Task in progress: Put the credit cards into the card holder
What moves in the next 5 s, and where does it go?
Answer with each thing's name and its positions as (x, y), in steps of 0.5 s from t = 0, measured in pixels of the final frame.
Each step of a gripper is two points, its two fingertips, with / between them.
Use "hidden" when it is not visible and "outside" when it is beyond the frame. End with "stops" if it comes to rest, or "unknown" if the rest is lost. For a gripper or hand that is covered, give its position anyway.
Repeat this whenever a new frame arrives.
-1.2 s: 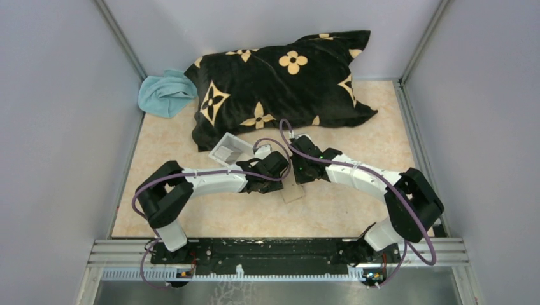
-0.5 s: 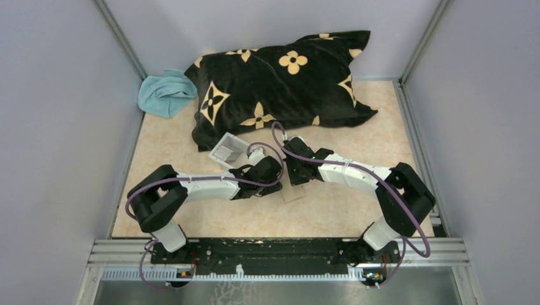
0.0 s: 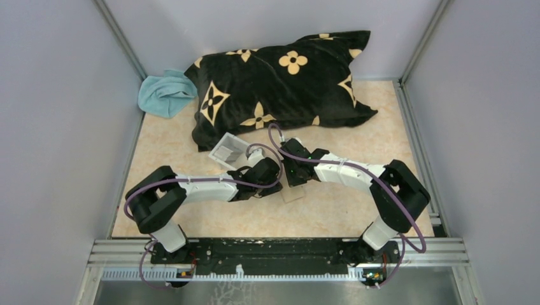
robot's left gripper: (276, 189)/(282, 187) (276, 189)/(282, 187) (276, 189)/(281, 187) (276, 189)/(281, 187) (276, 189)/(281, 187) (275, 188)/(281, 186) (292, 168)/(293, 168) (304, 173)/(304, 173) (292, 173)/(293, 173) (277, 180)/(277, 180) (276, 186)/(276, 186)
robot's right gripper: (292, 183)/(292, 183) (291, 183)/(292, 183) (291, 184)/(291, 184) (292, 182)/(293, 182) (293, 181)/(293, 181) (293, 181)/(293, 181) (293, 181)/(294, 181) (297, 181)/(297, 181) (295, 180)/(297, 181) (292, 173)/(297, 175) (299, 164)/(302, 164)

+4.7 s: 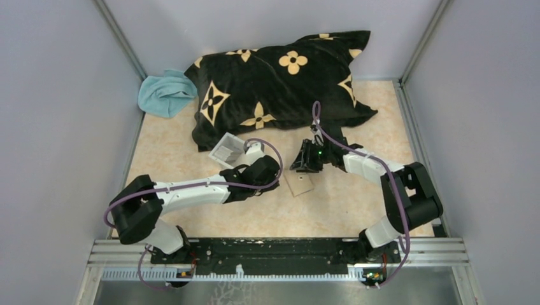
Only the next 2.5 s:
robot's left gripper: (277, 180)/(277, 180) (279, 188)/(279, 188) (287, 183)/(287, 183) (287, 179)/(287, 179) (277, 169)/(281, 169) (229, 153)/(248, 147)
robot's right gripper: (291, 168)/(297, 170) (310, 166)/(310, 166) (317, 178)/(317, 178) (312, 185)/(312, 185) (322, 171)/(322, 171) (326, 152)/(340, 155)

